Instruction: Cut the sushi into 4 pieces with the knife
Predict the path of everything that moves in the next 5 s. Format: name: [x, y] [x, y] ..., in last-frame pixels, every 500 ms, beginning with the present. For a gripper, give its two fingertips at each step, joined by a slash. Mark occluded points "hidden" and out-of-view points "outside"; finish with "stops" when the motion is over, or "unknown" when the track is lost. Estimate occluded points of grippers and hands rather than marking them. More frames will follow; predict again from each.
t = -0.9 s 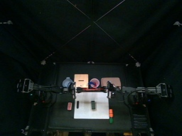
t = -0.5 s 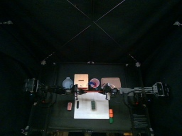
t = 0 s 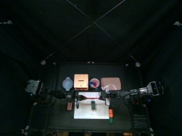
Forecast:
red knife: [93, 98] [94, 101] [94, 101] [94, 102] [94, 102] [94, 101] [94, 98] [95, 102] [95, 104] stops
sushi piece with red filling: [93, 102] [93, 102] [93, 102] [93, 101] [93, 100] [93, 98] [93, 97] stops
sushi piece with green filling: [93, 104] [93, 104] [93, 104] [93, 104] [93, 104] [93, 104] [93, 104] [93, 104] [93, 104] [93, 102] [93, 100]
robot's left gripper: [85, 97]/[85, 97] [86, 100]/[86, 100] [86, 101]/[86, 101] [87, 101]/[87, 102] [87, 102]/[87, 102] [87, 101]/[87, 102] [88, 97]/[88, 98] [87, 101]/[87, 101] [87, 103]/[87, 104] stops
robot's right gripper: [99, 98]/[99, 98] [100, 100]/[100, 100] [100, 101]/[100, 101] [100, 101]/[100, 101] [100, 102]/[100, 102] [100, 102]/[100, 102] [100, 99]/[100, 99] [100, 102]/[100, 102] [100, 103]/[100, 103] stops

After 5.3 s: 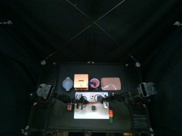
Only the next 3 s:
red knife: [95, 103] [95, 104] [95, 106] [95, 107] [95, 106] [95, 105] [95, 104]
sushi piece with orange filling: [94, 107] [94, 107] [94, 107] [94, 107] [94, 106] [93, 104] [93, 102]
robot's left gripper: [88, 102]/[88, 103] [88, 100]/[88, 100] [88, 106]/[88, 106] [88, 106]/[88, 107] [88, 107]/[88, 107] [88, 106]/[88, 107] [88, 102]/[88, 103]

